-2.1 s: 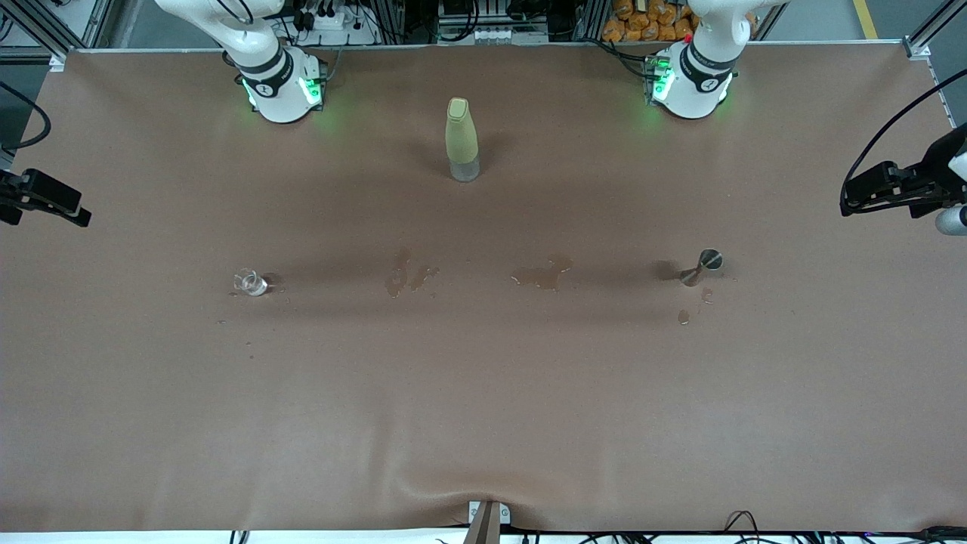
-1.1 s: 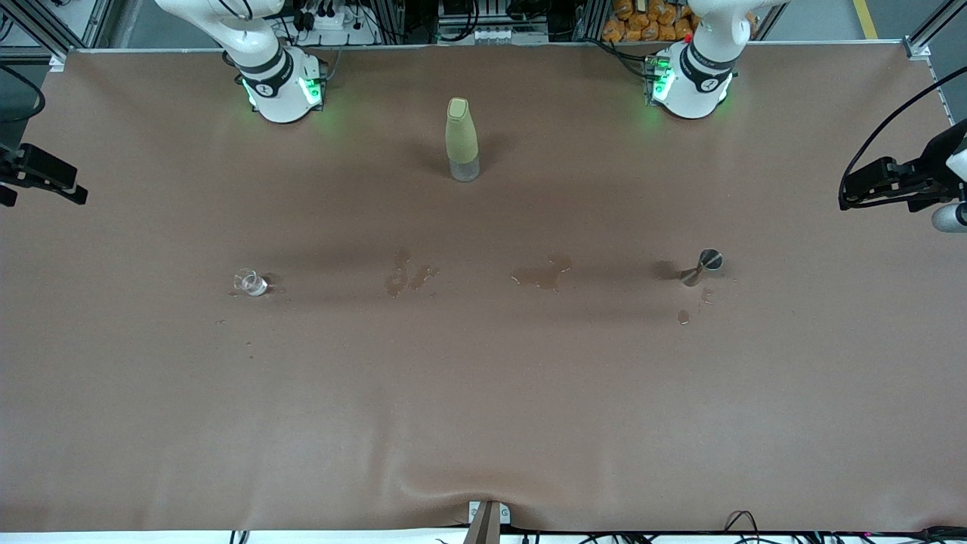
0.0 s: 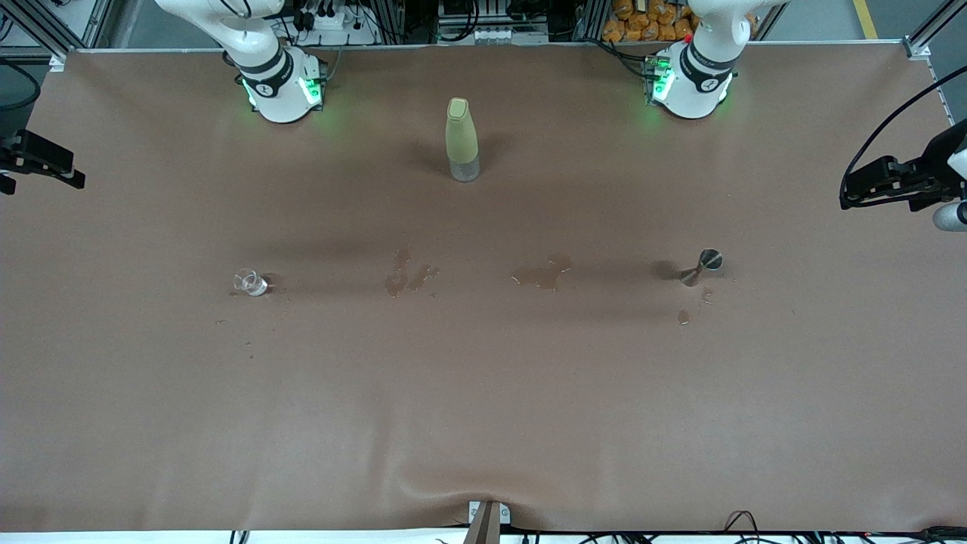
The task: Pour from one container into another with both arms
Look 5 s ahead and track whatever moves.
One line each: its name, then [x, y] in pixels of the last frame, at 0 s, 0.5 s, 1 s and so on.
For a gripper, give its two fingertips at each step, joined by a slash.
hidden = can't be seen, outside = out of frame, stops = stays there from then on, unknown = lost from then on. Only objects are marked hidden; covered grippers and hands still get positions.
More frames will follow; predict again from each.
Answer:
robot's left gripper: [844, 205]/[907, 206] [846, 205]/[909, 206] [846, 204]/[910, 206] [854, 200]/[915, 214] [862, 208]/[906, 242] [840, 215]/[862, 263] [815, 216]/[819, 267] [800, 224]/[796, 271] [773, 235]/[770, 278] [747, 243]/[748, 284] [728, 247]/[731, 281]
robot's right gripper: [16, 188]/[81, 183] [17, 189]/[82, 182] [17, 189]/[83, 182] outside/[46, 165] outside/[10, 154] outside/[18, 170] [75, 249]/[88, 201] [139, 269]/[148, 226] [191, 289]/[198, 251] [218, 297]/[226, 261] [233, 300]/[242, 265]

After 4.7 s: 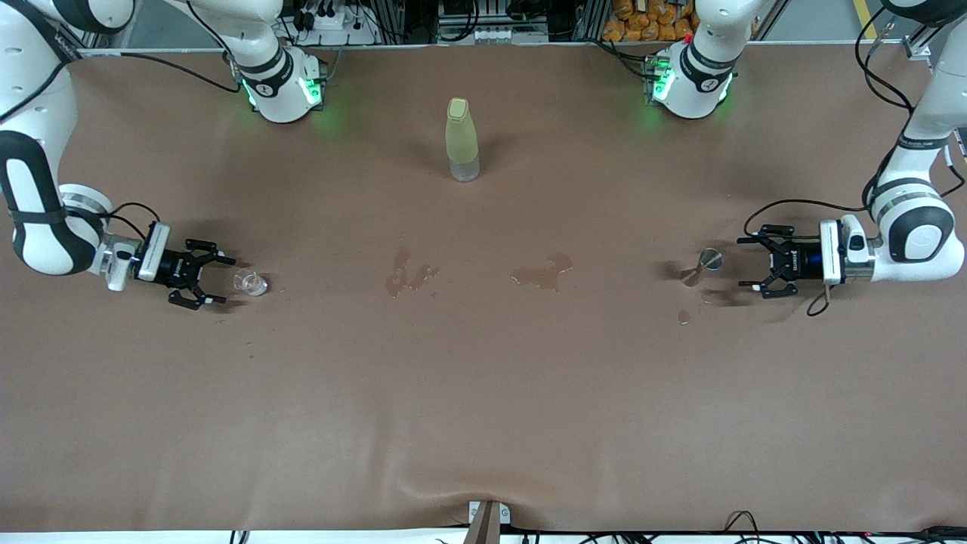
small clear glass cup: [251, 283] [251, 283] [251, 283] [251, 283] [251, 283] [251, 281] [253, 279] [256, 275] [250, 267] [238, 257] [234, 238]
steel jigger: [703, 267] [703, 267] [703, 267] [703, 267] [703, 267] [703, 269] [702, 274] [692, 283] [665, 297] [618, 308] [557, 305]
robot's left gripper: [737, 244]/[739, 284] [725, 248]/[727, 280] [713, 250]/[715, 277] [704, 255]/[706, 281] [700, 259]/[702, 283] [694, 266]/[696, 282] [694, 271]/[695, 280] [686, 283]/[687, 292] [665, 297]/[666, 307] [609, 309]/[610, 319] [550, 307]/[551, 317]
robot's right gripper: [225, 300]/[234, 264] [238, 300]/[247, 265] [252, 302]/[262, 267] [256, 301]/[266, 266] [261, 301]/[270, 267] [270, 296]/[275, 275] [277, 290]/[279, 282] [283, 284]/[285, 278] [282, 275]/[283, 269] [271, 261]/[271, 255] [267, 239]/[266, 232]

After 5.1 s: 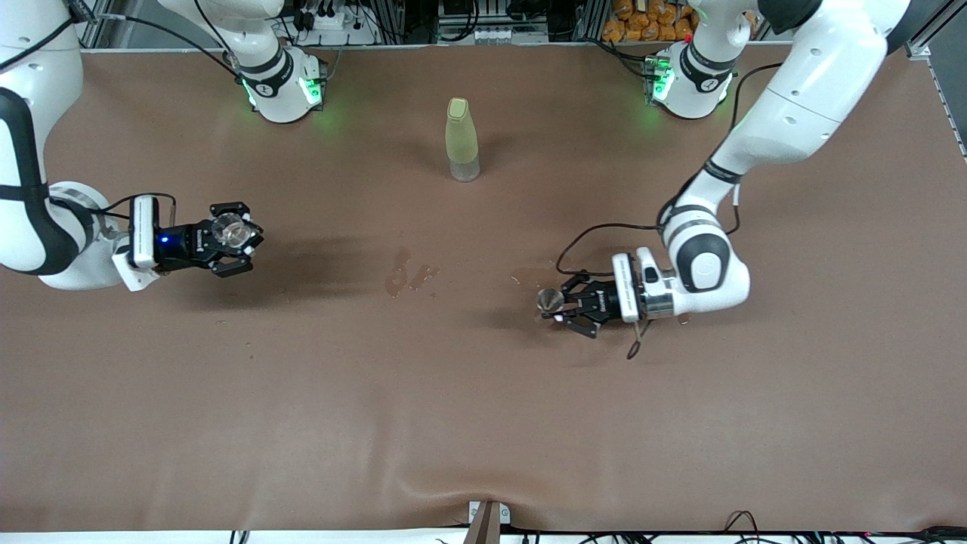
small clear glass cup: [234, 234] [288, 221] [332, 217] [375, 213] [417, 208] [427, 206] [437, 204] [446, 203] [448, 205] [451, 207] [456, 206]
steel jigger: [547, 304] [496, 286] [479, 279] [463, 273] [447, 266] stops
robot's left gripper: [540, 306]/[542, 316] [490, 289]/[491, 299] [458, 279]/[459, 289] [448, 271]/[448, 280] [445, 268]/[445, 277] [437, 265]/[437, 274] [441, 274]/[441, 283] stops
robot's right gripper: [271, 235]/[271, 228] [322, 220]/[321, 213] [374, 216]/[373, 209] [415, 213]/[414, 206] [451, 211]/[450, 204] [474, 210]/[474, 203] [474, 212]/[474, 205] [480, 209]/[480, 202] [485, 211]/[485, 204] stops

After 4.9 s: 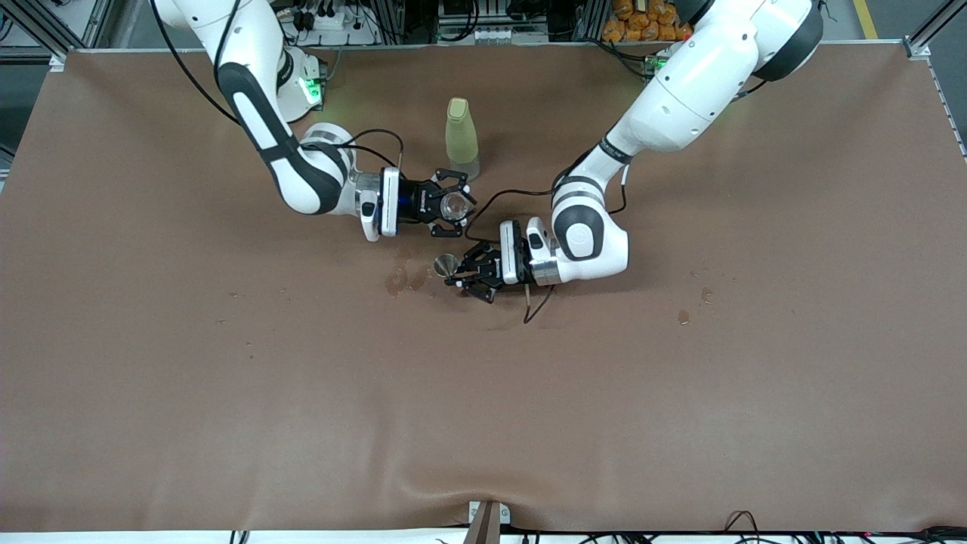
steel jigger: [447, 269] [449, 268] [456, 267] [456, 258] [458, 255] stops

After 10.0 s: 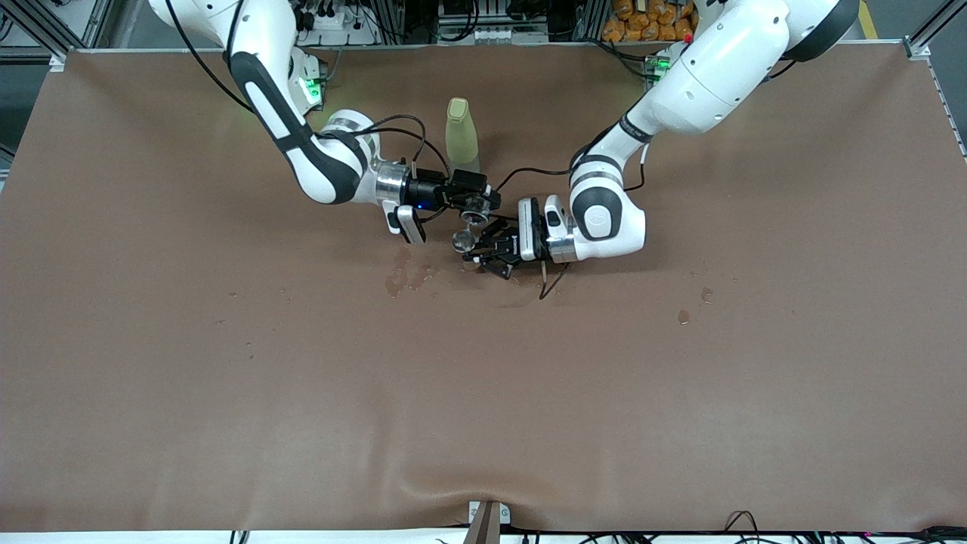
small clear glass cup: [476, 212] [476, 212] [476, 212] [476, 211] [472, 207] [423, 214] [374, 221] [327, 227] [288, 228] [256, 231] [257, 249]
steel jigger: [464, 245] [464, 245] [464, 245] [466, 245] [471, 243] [521, 248] [571, 252] [622, 255] [678, 255] [726, 256] [733, 263]
robot's left gripper: [462, 249]/[462, 258] [462, 249]/[462, 258] [462, 249]/[462, 258] [464, 251]/[464, 259] [466, 248]/[466, 257] [479, 260]/[479, 269] [530, 262]/[531, 271] [618, 258]/[619, 268] [696, 255]/[698, 264] [718, 256]/[720, 265] [725, 261]/[727, 270]
robot's right gripper: [511, 204]/[511, 200] [512, 204]/[511, 200] [512, 205]/[512, 202] [513, 204]/[512, 201] [509, 203]/[509, 198] [491, 210]/[492, 202] [432, 229]/[432, 221] [356, 228]/[356, 221] [304, 230]/[304, 223] [286, 237]/[287, 230] [286, 253]/[286, 247]

